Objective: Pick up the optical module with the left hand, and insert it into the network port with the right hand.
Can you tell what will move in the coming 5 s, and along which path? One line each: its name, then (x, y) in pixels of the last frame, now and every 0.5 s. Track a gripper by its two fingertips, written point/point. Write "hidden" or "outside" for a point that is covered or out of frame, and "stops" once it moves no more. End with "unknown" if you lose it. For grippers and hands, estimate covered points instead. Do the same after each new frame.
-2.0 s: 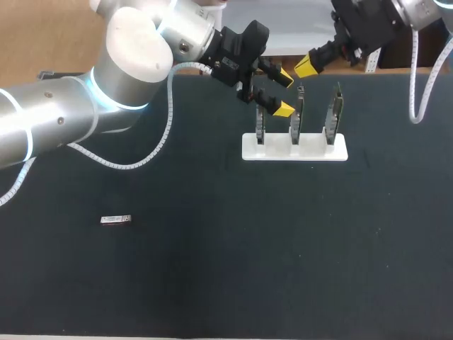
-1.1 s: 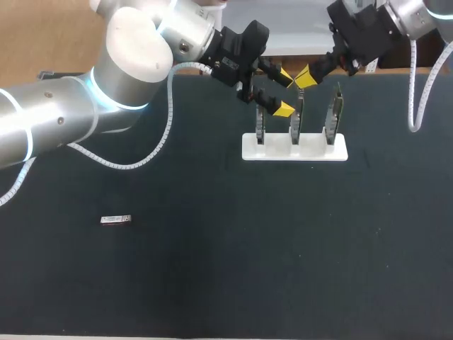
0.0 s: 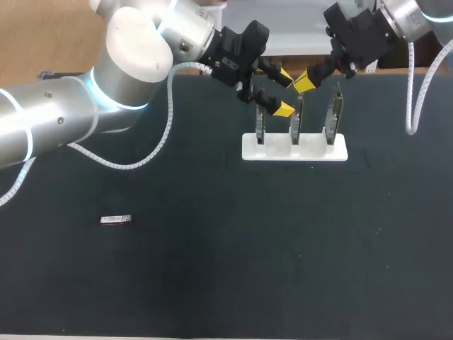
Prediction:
robot's left gripper: (290, 85)/(291, 112) (290, 85)/(291, 112) (290, 85)/(291, 112) (290, 85)/(291, 112) (290, 85)/(291, 112) (290, 85)/(291, 112) (290, 85)/(291, 112) (290, 85)/(291, 112) (291, 77)/(290, 105) (257, 49)/(250, 84) (162, 69)/(156, 107)
robot's right gripper: (297, 89)/(297, 89) (300, 70)/(300, 70) (341, 70)/(341, 70) (354, 81)/(354, 81) (357, 85)/(357, 84) (355, 84)/(355, 84) (355, 89)/(352, 82) (358, 98)/(350, 74) stops

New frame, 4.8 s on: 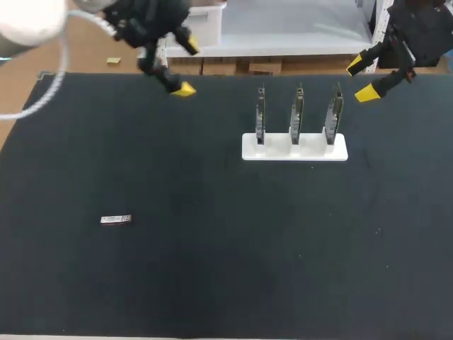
silver optical module: (116, 220) (116, 220) (116, 220) (116, 220) (116, 220) (116, 220) (116, 220) (116, 220) (119, 208) (130, 146) (142, 84)
robot's left gripper: (197, 54)/(192, 91) (121, 101)/(116, 142) (99, 156)/(96, 199) (103, 179)/(98, 220) (106, 197)/(101, 235) (104, 205)/(100, 242) (105, 206)/(101, 242) (106, 210)/(103, 238) (106, 223)/(105, 228) (118, 182)/(118, 187) (133, 91)/(134, 96)

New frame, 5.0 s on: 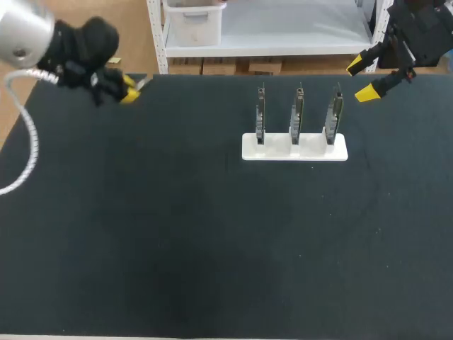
silver optical module: (142, 84) (209, 50) (276, 16) (320, 34) (335, 45) (344, 51) (350, 57) (349, 58) (349, 60) stops
robot's left gripper: (133, 91)/(134, 96) (195, 29)/(196, 33) (273, 30)/(274, 34) (317, 48)/(317, 52) (332, 57)/(332, 61) (341, 65)/(342, 69) (346, 69)/(348, 73) (346, 70)/(347, 74) (344, 73)/(345, 77) stops

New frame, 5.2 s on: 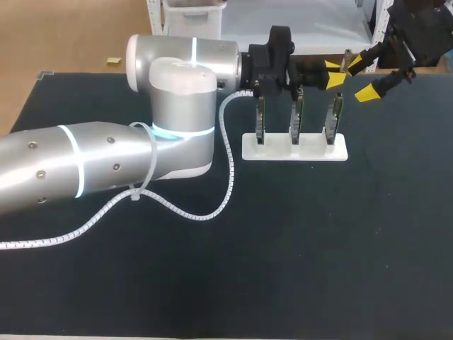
robot's right gripper: (358, 98)/(350, 74) (358, 98)/(350, 74) (358, 98)/(350, 74) (358, 98)/(350, 74) (358, 98)/(350, 74) (358, 98)/(350, 74) (358, 97)/(350, 73) (361, 76)/(354, 50) (359, 77)/(349, 50) (355, 74)/(345, 48) (352, 69)/(346, 52)

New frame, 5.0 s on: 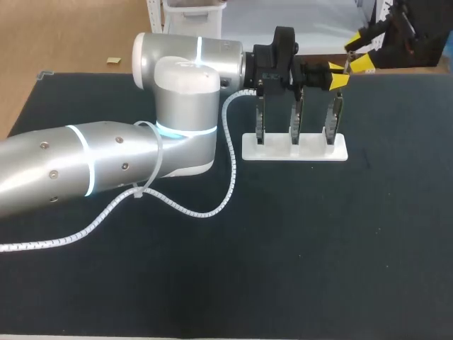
robot's left gripper: (345, 75)/(346, 79) (345, 76)/(346, 79) (343, 70)/(347, 85) (339, 67)/(346, 95) (330, 73)/(335, 100) (330, 78)/(333, 106) (328, 84)/(330, 112) stops

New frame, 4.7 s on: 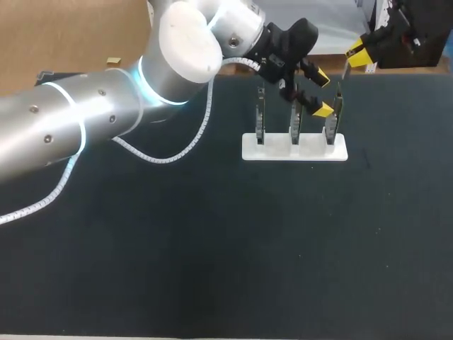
silver optical module: (348, 66) (346, 68) (344, 72) (343, 77) (342, 82) (341, 84) (339, 80) stops
robot's right gripper: (349, 63)/(348, 59) (348, 64)/(347, 60) (345, 69)/(344, 65) (344, 77)/(342, 73) (343, 79)/(342, 75) (343, 81)/(341, 77) (341, 76)/(339, 72) stops

